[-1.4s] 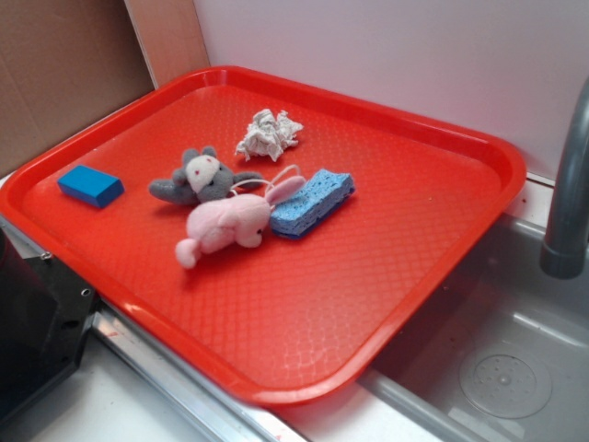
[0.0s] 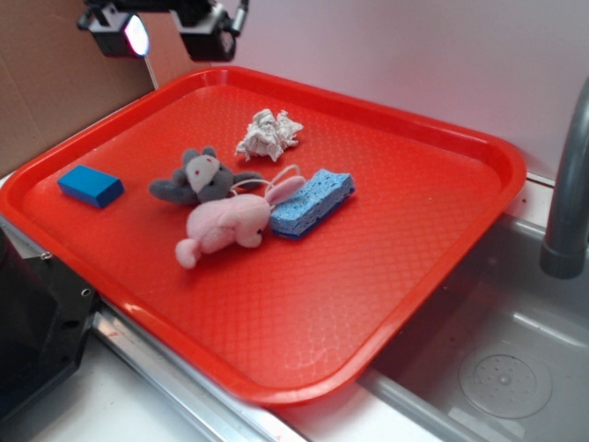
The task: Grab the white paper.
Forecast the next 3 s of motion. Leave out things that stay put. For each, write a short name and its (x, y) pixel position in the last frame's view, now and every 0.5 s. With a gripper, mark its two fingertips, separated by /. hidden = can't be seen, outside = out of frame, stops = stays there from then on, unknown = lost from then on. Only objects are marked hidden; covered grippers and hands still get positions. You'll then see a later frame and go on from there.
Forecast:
crumpled white paper: (269, 134) (269, 134) (269, 135) (267, 138) (256, 115) (215, 55) (149, 20)
robot's right gripper: (136, 51)/(204, 50) (201, 114)/(263, 115) (219, 121)/(277, 125) (247, 132)/(276, 134) (245, 124)/(261, 126) (201, 38)/(219, 38) outside

